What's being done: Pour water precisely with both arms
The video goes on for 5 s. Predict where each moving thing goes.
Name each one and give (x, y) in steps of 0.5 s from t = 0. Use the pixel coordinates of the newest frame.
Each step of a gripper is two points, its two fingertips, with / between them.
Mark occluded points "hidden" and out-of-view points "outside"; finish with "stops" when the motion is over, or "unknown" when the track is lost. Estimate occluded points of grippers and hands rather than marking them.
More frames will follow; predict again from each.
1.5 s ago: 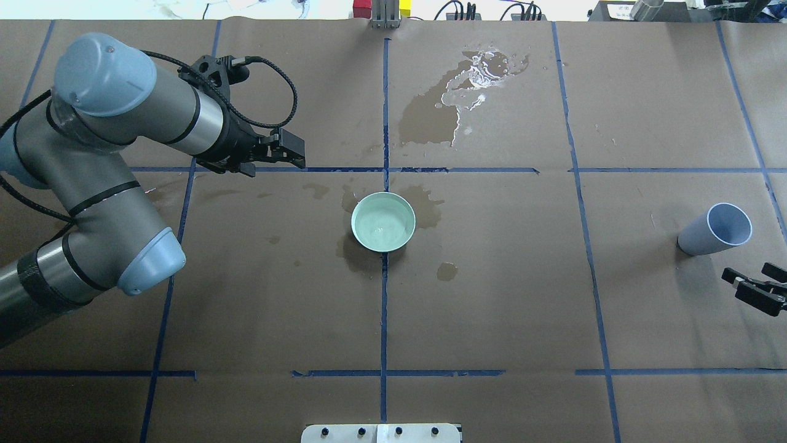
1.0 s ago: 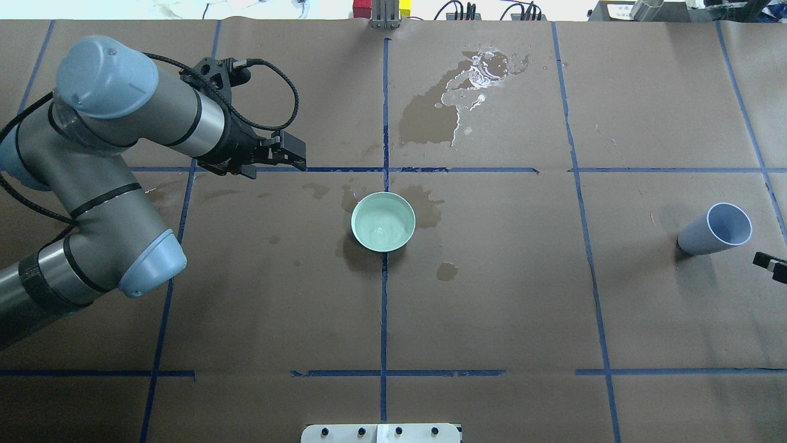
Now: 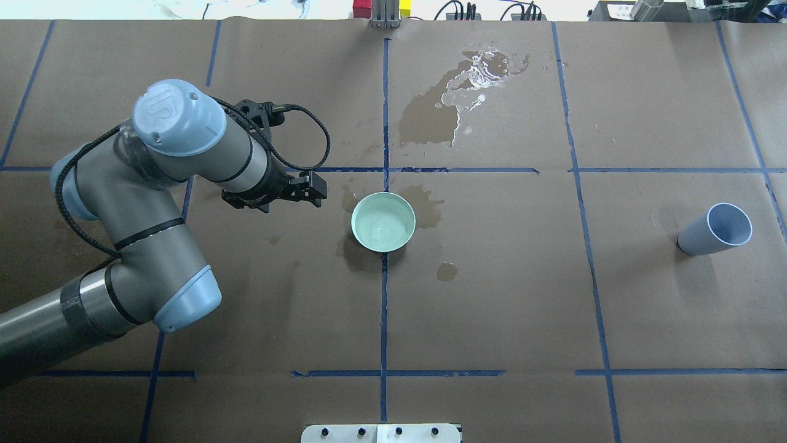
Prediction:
pale green bowl: (384, 221) (384, 221) (384, 221) (384, 221) (384, 221) (384, 221) (384, 221) (384, 218) (372, 203) (335, 195) (293, 186)
robot's left gripper: (270, 207)/(317, 202) (300, 221)/(347, 211) (320, 235)/(364, 222) (326, 241)/(370, 230) (333, 241)/(364, 233) (339, 241)/(361, 235) (345, 239)/(362, 235) (355, 234)/(357, 234) (346, 213)/(347, 213) (306, 204)/(307, 204) (268, 194)/(270, 193)

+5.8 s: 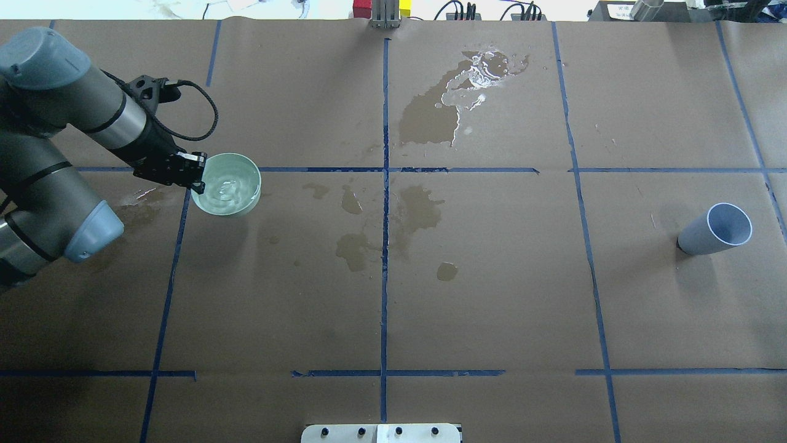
pale green bowl: (226, 185) (172, 191) (125, 201) (93, 215) (81, 228) (75, 232) (70, 235) (66, 237) stops
robot's left gripper: (203, 190)/(204, 190) (150, 194)/(151, 194) (102, 199)/(103, 199) (71, 214)/(72, 214) (57, 225)/(58, 226) (51, 231)/(52, 231) (47, 233)/(48, 233) (41, 234)/(42, 234) (37, 236)/(39, 236) (12, 222)/(44, 225) outside

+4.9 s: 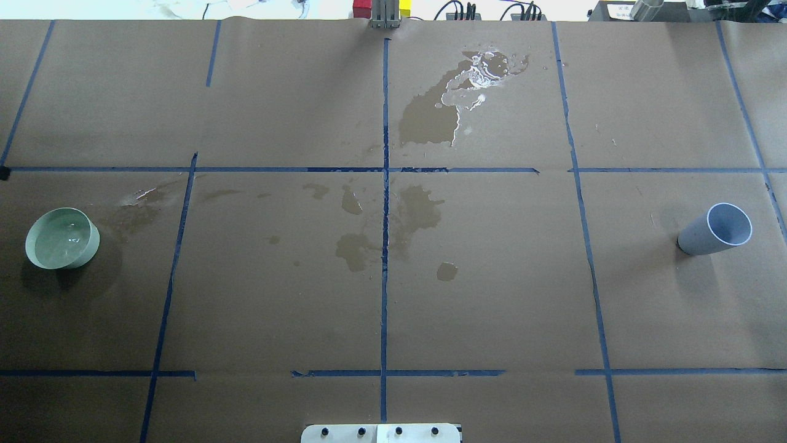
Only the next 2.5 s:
robot's left gripper: outside/(6, 176) outside outside outside outside outside

